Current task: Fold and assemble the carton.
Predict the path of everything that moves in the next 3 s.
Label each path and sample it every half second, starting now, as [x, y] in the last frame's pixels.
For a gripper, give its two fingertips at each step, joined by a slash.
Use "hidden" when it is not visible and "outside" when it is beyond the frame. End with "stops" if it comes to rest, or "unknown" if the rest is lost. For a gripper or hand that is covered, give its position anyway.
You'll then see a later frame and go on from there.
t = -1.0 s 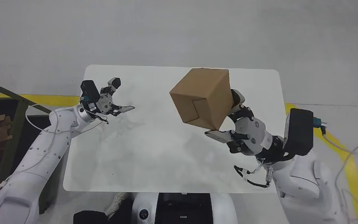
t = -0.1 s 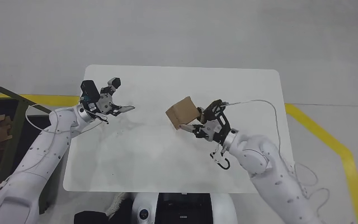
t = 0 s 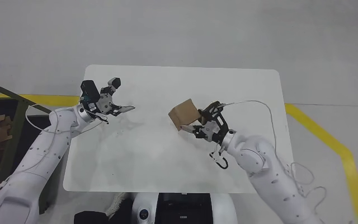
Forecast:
brown cardboard carton: [185, 115] [186, 120] [185, 123] stops
robot's right gripper: [181, 127]/[196, 114] [183, 133]/[198, 120] [181, 134]/[197, 122] [177, 137]/[201, 114] [229, 95]/[259, 86] [239, 88]/[270, 82] [239, 88]/[270, 82]

